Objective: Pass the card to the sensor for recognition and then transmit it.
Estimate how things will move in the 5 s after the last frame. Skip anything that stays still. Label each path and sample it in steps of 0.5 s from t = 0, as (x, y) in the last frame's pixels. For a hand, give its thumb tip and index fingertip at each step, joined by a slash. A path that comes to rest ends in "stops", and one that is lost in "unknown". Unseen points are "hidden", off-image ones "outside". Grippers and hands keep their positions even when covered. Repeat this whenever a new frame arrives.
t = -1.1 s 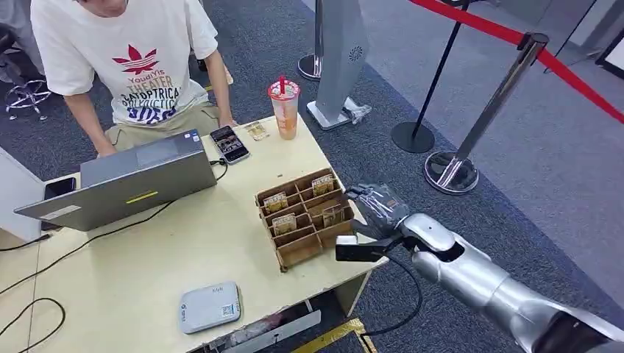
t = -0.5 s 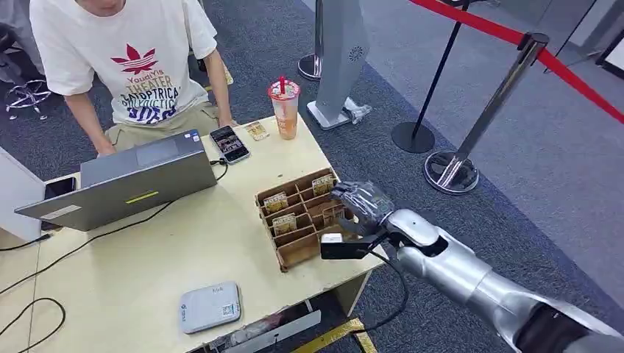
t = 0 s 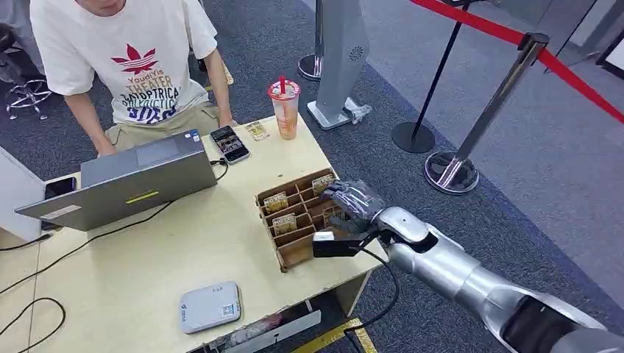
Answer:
small yellow printed card: (333, 216) (333, 216) (335, 216) (340, 214) (341, 199) hidden hidden hidden hidden (246, 130) (250, 120)
wooden compartment organizer: (305, 217) (305, 217) (307, 217) (311, 215) (310, 209) (311, 203) stops
robot hand: (330, 219)/(323, 193) (331, 222)/(323, 202) (330, 220)/(327, 210) (334, 216)/(331, 208) (334, 202)/(331, 191) (320, 156)/(314, 146) (287, 112)/(283, 102) (230, 127)/(223, 117) (229, 161)/(221, 154) (224, 180)/(216, 143) (232, 234)/(213, 170)
human hand on the left: (117, 158)/(109, 166) (117, 158)/(109, 166) (117, 158)/(109, 166) (117, 158)/(109, 166) (117, 158)/(109, 166) (117, 158)/(109, 166) (117, 158)/(109, 166) (117, 158)/(109, 166) (117, 157)/(109, 165) (117, 154)/(110, 162) (149, 125)/(145, 133)
human hand on the right: (221, 130)/(232, 134) (221, 130)/(232, 134) (221, 130)/(232, 134) (221, 130)/(232, 134) (219, 129)/(230, 133) (206, 99)/(218, 104) (259, 129)/(278, 133) (227, 130)/(241, 135) (235, 148)/(247, 154) (237, 121)/(245, 124) (240, 110)/(248, 111)

